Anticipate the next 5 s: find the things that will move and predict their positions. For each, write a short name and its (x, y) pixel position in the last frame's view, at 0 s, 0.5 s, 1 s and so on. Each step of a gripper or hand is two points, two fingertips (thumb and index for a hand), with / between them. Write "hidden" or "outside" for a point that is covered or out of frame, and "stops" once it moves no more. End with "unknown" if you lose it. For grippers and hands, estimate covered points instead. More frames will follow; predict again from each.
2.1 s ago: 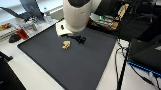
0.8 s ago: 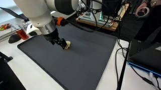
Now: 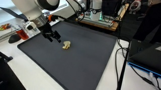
operator's hand holding VR controller: (136, 5)/(130, 10) (133, 3)/(129, 5) outside outside outside outside outside outside outside (157, 9)/(153, 8) (151, 3)/(143, 4)
gripper: (53, 41)/(60, 42) (57, 39)/(64, 39) (61, 38)/(67, 37) (63, 36)/(69, 34) (67, 31)/(73, 31) (72, 29)/(79, 30) (72, 28)/(79, 30) (72, 17)/(81, 22) (75, 20)/(86, 26) (68, 30)/(78, 35) (65, 35)/(74, 39)

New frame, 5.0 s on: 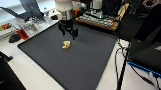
operator's hand holding VR controller: (151, 3)/(143, 4) (147, 3)/(141, 6) (143, 4)/(139, 7) (142, 5)/(138, 9) (141, 6)/(138, 10) (143, 7)/(140, 10) (145, 6)/(141, 10) (147, 5)/(142, 9) (148, 4)/(143, 8) (147, 3)/(141, 7) (146, 3)/(139, 8)
gripper: (65, 35)/(74, 39) (64, 34)/(70, 39) (67, 37)/(69, 41) (69, 40)/(70, 44) (68, 41)/(69, 45) (67, 41)/(68, 46) (67, 43)/(68, 46) (67, 44)/(67, 45) (66, 43)/(66, 44) stops

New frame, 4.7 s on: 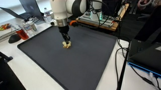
small cream plush toy: (67, 44) (65, 43) (67, 43) (69, 44) (71, 44) (72, 41) (71, 41) (69, 41) stops
operator's hand holding VR controller: (145, 2)/(139, 6) (146, 5)/(139, 9) (145, 7)/(138, 12) (146, 4)/(139, 9) (146, 2)/(139, 7) (142, 3)/(136, 8) (142, 4)/(136, 8) (144, 4)/(137, 8) (148, 5)/(142, 8) (153, 6)/(149, 8) (156, 7)/(152, 9)
gripper: (67, 43)/(67, 44) (66, 42)/(66, 42) (67, 42)/(68, 42) (68, 43)/(69, 44) (67, 41)/(72, 42) (65, 37)/(73, 40) (63, 37)/(70, 39) (62, 36)/(68, 38) (64, 37)/(71, 39) (67, 35)/(74, 40) (69, 33)/(75, 39)

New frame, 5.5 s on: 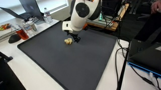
operator's hand holding VR controller: (156, 11)/(152, 13) (158, 12)/(153, 14) (158, 14)/(151, 18) (150, 18)/(141, 23) (144, 21)/(136, 25) (137, 19)/(129, 23) (133, 15)/(126, 20) (131, 11)/(126, 15) (130, 7)/(126, 11) (130, 3)/(126, 7) outside
gripper: (68, 35)/(75, 41) (67, 37)/(73, 44) (65, 36)/(73, 42) (62, 38)/(70, 42) (61, 38)/(69, 41) (61, 41)/(69, 42) (61, 41)/(66, 42) (59, 42)/(64, 42) (60, 43)/(65, 42) (62, 41)/(66, 39) (64, 40)/(67, 38)

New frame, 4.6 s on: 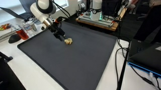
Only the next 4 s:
operator's hand holding VR controller: (130, 3)/(126, 6) outside outside outside outside outside outside outside (153, 1)/(147, 3)
gripper: (62, 40)/(66, 39) (64, 39)/(67, 37) (65, 37)/(69, 35) (66, 33)/(72, 32) (67, 30)/(73, 31) (69, 29)/(76, 30) (70, 23)/(77, 26) (70, 21)/(78, 24) (68, 25)/(76, 29)

